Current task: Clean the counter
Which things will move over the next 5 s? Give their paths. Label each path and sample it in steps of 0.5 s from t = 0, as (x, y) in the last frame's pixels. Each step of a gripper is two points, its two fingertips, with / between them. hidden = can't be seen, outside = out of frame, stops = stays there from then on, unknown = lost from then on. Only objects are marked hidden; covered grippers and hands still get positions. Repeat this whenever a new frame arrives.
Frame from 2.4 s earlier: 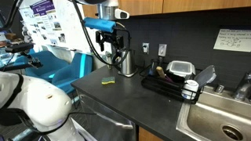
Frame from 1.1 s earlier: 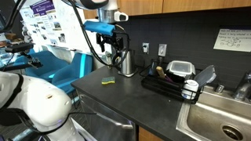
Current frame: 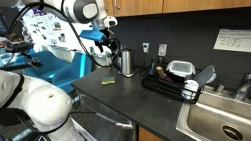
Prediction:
gripper: (114, 55)/(103, 53) (112, 60)/(102, 56) (111, 62)/(102, 58) (110, 61)/(101, 57) (109, 60)/(100, 57) (109, 60)/(100, 57) (109, 61)/(100, 57) (110, 62)/(101, 58) (109, 65)/(101, 61) (110, 67)/(102, 64) (112, 67)/(103, 65)

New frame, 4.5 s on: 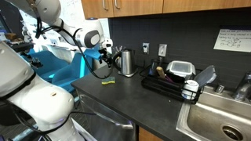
gripper: (110, 67)/(102, 64) (112, 67)/(103, 65) (112, 68)/(103, 66) (113, 69)/(103, 68) (113, 70)/(103, 69) (111, 71)/(101, 70) (111, 71)/(101, 70) (111, 71)/(102, 70) (113, 71)/(104, 69) (111, 72)/(104, 70) (109, 76)/(103, 73)

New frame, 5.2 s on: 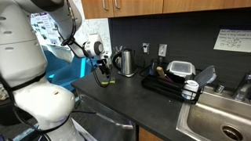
green and yellow sponge: (108, 81) (108, 81) (108, 81) (108, 81) (109, 80) (109, 80) (111, 80) (114, 81) (119, 83) (124, 86) (128, 90)
gripper: (108, 78)/(104, 74) (109, 79)/(105, 75) (109, 80)/(105, 76) (110, 80)/(107, 78) (110, 80)/(108, 78) (110, 80)/(109, 79) (111, 80)/(111, 79) (115, 81)/(114, 80) (119, 83)/(119, 82) (125, 86)/(124, 85) (129, 89)/(128, 89)

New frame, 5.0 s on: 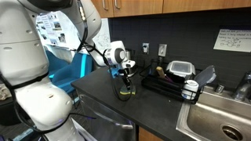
green and yellow sponge: (128, 90) (125, 89) (119, 87) (113, 85) (106, 83) (106, 83) (108, 84) (116, 87) (125, 91) (130, 92) (127, 91)
gripper: (129, 89)/(128, 89) (128, 89)/(127, 89) (120, 86)/(120, 86) (115, 85)/(114, 84) (108, 82)/(107, 82) (105, 82)/(105, 82) (109, 83)/(108, 83) (116, 86)/(116, 86) (125, 90)/(124, 89) (132, 91)/(131, 90) (130, 90)/(129, 90)

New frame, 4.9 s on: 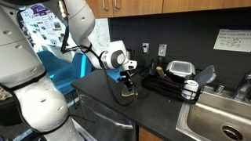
green and yellow sponge: (129, 92) (122, 91) (114, 89) (107, 88) (103, 87) (105, 88) (111, 91) (119, 95) (126, 98) (134, 99) (140, 100)
gripper: (131, 91)/(130, 90) (124, 90)/(123, 90) (117, 89)/(116, 89) (108, 87)/(107, 87) (103, 86)/(102, 86) (104, 87)/(103, 86) (111, 90)/(110, 89) (120, 94)/(119, 93) (127, 98)/(126, 97) (134, 101)/(133, 100) (141, 99)/(140, 98)

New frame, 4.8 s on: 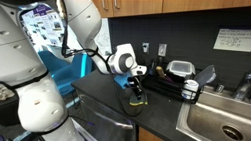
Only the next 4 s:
green and yellow sponge: (138, 100) (142, 99) (145, 99) stops
gripper: (139, 100)/(138, 99) (144, 98)/(143, 97) (146, 98)/(144, 96) (143, 95)/(139, 91) (136, 88)/(131, 84) (127, 84)/(121, 80) (123, 80)/(115, 75) (118, 77)/(110, 73) (116, 74)/(107, 70)

